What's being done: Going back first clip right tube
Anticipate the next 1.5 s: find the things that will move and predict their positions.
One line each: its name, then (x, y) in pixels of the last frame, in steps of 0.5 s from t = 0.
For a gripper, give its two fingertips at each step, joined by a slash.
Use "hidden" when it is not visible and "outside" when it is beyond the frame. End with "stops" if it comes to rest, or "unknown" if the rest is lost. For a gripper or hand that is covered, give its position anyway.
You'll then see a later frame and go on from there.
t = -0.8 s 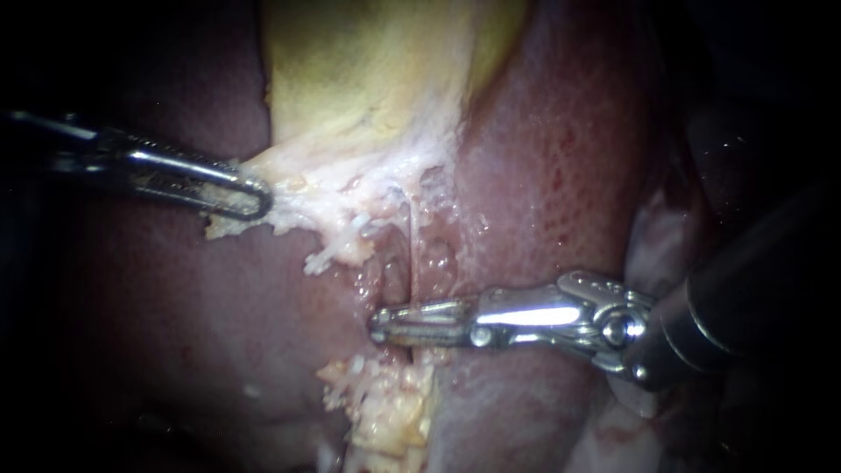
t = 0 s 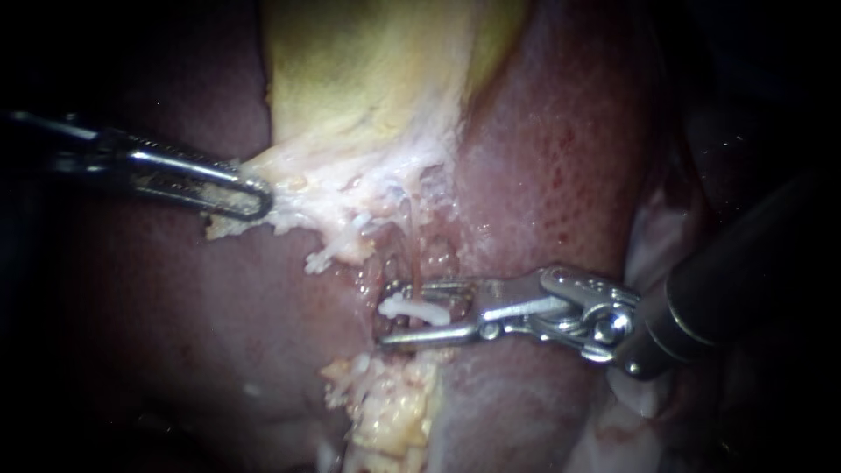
right gripper: (392, 285)/(378, 342) (424, 277)/(414, 342) (488, 236)/(486, 314) (516, 225)/(515, 305)

